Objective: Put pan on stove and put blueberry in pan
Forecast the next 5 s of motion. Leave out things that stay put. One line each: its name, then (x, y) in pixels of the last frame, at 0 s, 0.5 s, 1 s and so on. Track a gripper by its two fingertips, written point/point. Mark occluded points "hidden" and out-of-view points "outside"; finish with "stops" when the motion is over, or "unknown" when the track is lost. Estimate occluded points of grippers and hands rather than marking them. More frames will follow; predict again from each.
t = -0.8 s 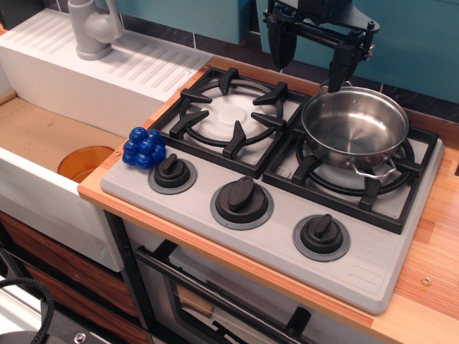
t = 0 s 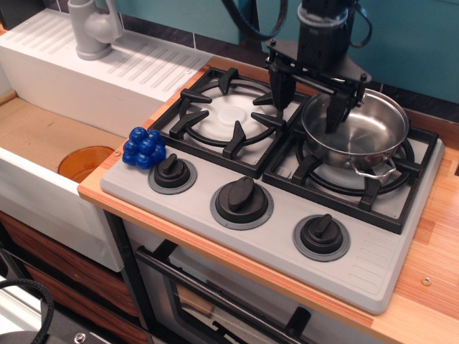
silver metal pan: (355, 130) (355, 131) (352, 134) (346, 122) (369, 74) (298, 40) (256, 48) (230, 73) (228, 94) (229, 102) (229, 102)
black robot gripper: (280, 111)/(329, 133) (286, 121)/(325, 140) (291, 124)/(311, 134) (289, 104)/(304, 107) (307, 54)/(327, 56) (241, 24)/(257, 32) (206, 36)/(218, 43) (184, 58)/(196, 65) (182, 79)/(198, 89) (181, 63)/(209, 78) (179, 41)/(217, 61)

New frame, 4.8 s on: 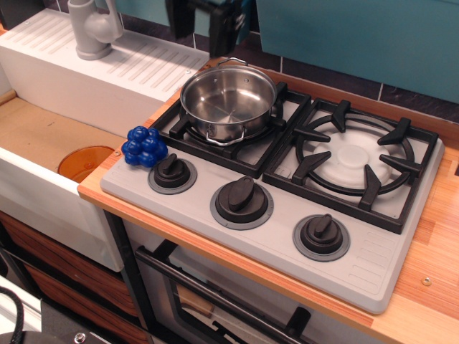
blue toy blueberry cluster: (144, 147) (144, 147) (144, 147) (144, 147) (144, 147) (144, 147) (140, 146) (134, 144) (128, 111) (132, 69) (176, 50)
black robot gripper: (179, 39)/(217, 58) (179, 45)/(216, 66) (158, 59)/(196, 83) (115, 87)/(156, 117) (118, 117)/(158, 149) (118, 128)/(155, 159) (118, 136)/(151, 162) (119, 143)/(148, 163) (113, 111)/(144, 132) (116, 69)/(150, 92) (158, 47)/(196, 69)

